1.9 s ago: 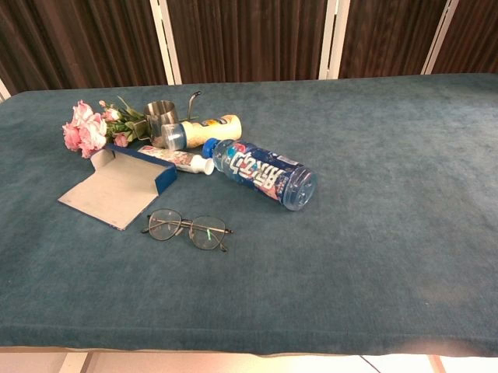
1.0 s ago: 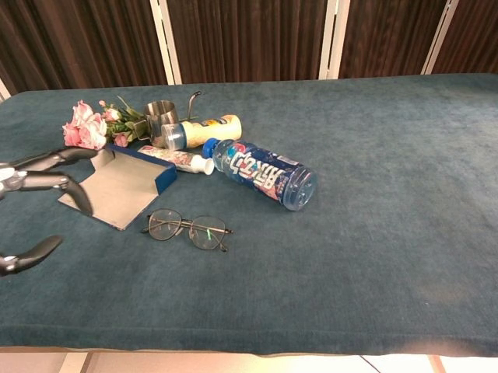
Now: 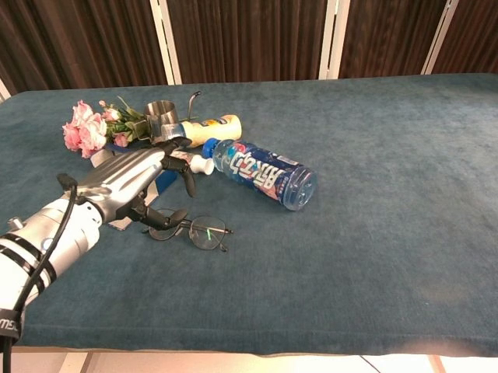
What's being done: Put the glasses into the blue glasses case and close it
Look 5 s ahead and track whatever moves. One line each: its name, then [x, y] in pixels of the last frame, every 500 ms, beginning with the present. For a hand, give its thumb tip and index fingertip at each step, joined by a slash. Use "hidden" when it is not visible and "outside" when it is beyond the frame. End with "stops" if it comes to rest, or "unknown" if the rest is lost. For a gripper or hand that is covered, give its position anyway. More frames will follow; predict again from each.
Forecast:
wire-framed glasses: [187, 229] [188, 229] [187, 228] [178, 225] [159, 195] [130, 154] [117, 148] [118, 160] [120, 166] [123, 169] [126, 171]
left robot hand: [186, 212]/[193, 196] [192, 224]/[196, 211] [188, 225]/[191, 219] [179, 221]/[181, 216] [158, 193]/[159, 187] [131, 151]/[131, 146] [117, 144]/[118, 140] [118, 159]/[121, 153] [120, 167]/[122, 162] [122, 168]/[124, 163] [125, 167]/[127, 163]

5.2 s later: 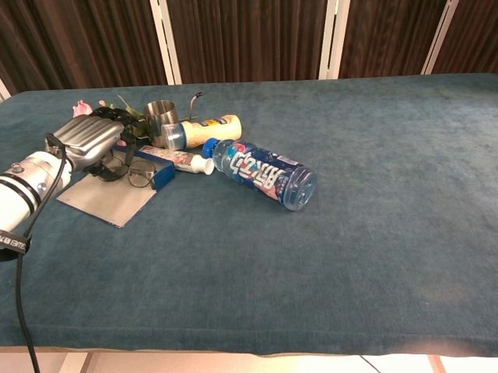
wire-framed glasses: [127, 171] [127, 167] [128, 172] [128, 172] [128, 172] [128, 172] [128, 172] [129, 169] [129, 169] [135, 166] [152, 158]
blue glasses case: [117, 183] [117, 183] [117, 183] [117, 183] [117, 183] [117, 183] [117, 183] [119, 181] [119, 180] [127, 176] [145, 163]
toothpaste tube: [176, 159] [176, 159] [176, 159] [176, 159] [176, 159] [176, 159] [176, 159] [177, 159] [177, 159] [181, 157] [191, 148]
blue plastic drink bottle: [262, 172] [262, 172] [262, 172] [262, 172] [262, 172] [262, 172] [262, 172] [262, 172] [262, 172] [265, 170] [277, 160]
steel gooseneck pot: [163, 123] [163, 123] [163, 123] [163, 123] [163, 123] [163, 123] [163, 123] [163, 122] [163, 122] [167, 119] [173, 113]
left robot hand: [127, 167]/[128, 162] [128, 163]/[138, 136] [125, 165]/[142, 128] [124, 164]/[139, 119] [61, 206]/[82, 175] [84, 219]/[98, 196] [94, 218]/[106, 197] [97, 214]/[108, 195] [93, 213]/[105, 194] [105, 211]/[117, 194] [128, 190]/[132, 169]

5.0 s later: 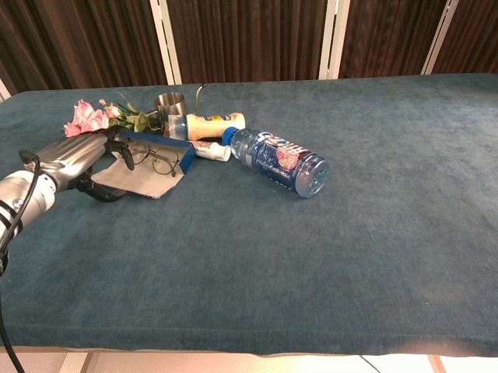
wire-framed glasses: [152, 158] [154, 156] [155, 155] [152, 155] [142, 164] [122, 182] [115, 174] [118, 169] [117, 167] hidden hidden
blue glasses case: [145, 163] [150, 155] [152, 153] [149, 151] [137, 166] [118, 183] [115, 176] [115, 171] [115, 166] stops
left robot hand: [128, 190]/[132, 169] [143, 169]/[147, 147] [152, 164]/[152, 150] [146, 163]/[145, 154] [125, 168]/[124, 161] [97, 187]/[97, 180] [106, 179]/[104, 171] [116, 166]/[113, 159] [115, 154]/[116, 141] [108, 140]/[118, 114] [110, 146]/[128, 109]

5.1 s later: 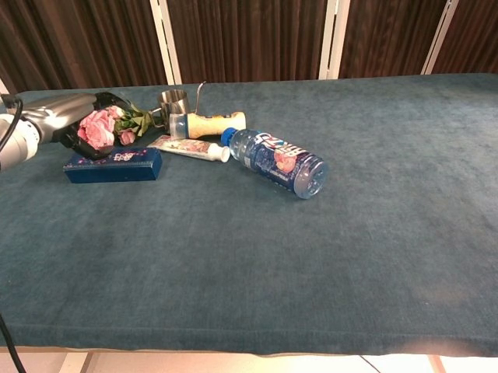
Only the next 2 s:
left robot hand: [111, 148]/[130, 109] [107, 164]/[121, 132] [105, 169]/[117, 140] [109, 162]/[125, 117] outside

